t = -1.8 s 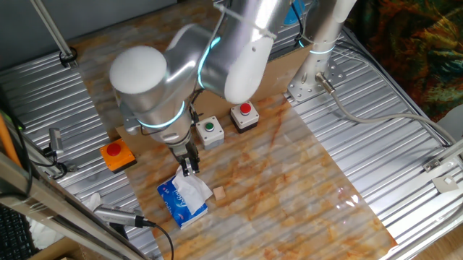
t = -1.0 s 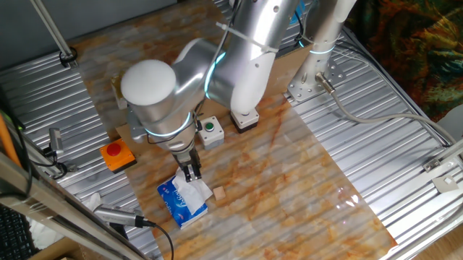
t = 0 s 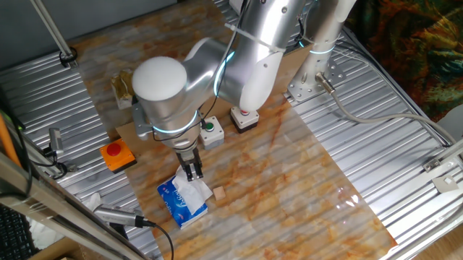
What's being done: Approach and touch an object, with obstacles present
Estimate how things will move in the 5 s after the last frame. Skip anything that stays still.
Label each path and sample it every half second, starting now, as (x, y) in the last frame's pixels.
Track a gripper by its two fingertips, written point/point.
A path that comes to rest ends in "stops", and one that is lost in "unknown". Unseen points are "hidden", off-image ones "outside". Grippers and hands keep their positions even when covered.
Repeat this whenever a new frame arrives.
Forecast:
gripper: (197, 174)/(197, 174) (197, 174)/(197, 174) (198, 174)/(198, 174) (205, 175)/(205, 175) (216, 172)/(216, 172) (221, 171)/(221, 171) (224, 173)/(224, 173) stops

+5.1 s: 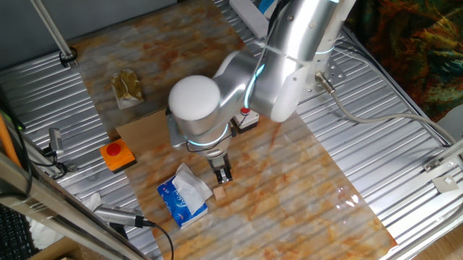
gripper: (226, 175)/(226, 175) (226, 175)/(226, 175) (226, 175)/(226, 175) (226, 175)/(226, 175) (225, 175)/(225, 175) (222, 181)/(222, 181) (222, 182)/(222, 182) (221, 184)/(221, 184) (220, 187)/(220, 187) stops

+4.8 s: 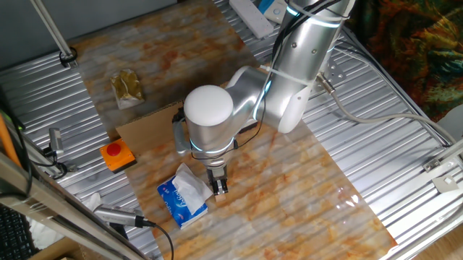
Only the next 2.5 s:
gripper: (219, 188)/(219, 188) (219, 188)/(219, 188) (222, 180)/(222, 180) (223, 174)/(223, 174) (224, 165)/(224, 165) (224, 163)/(224, 163)

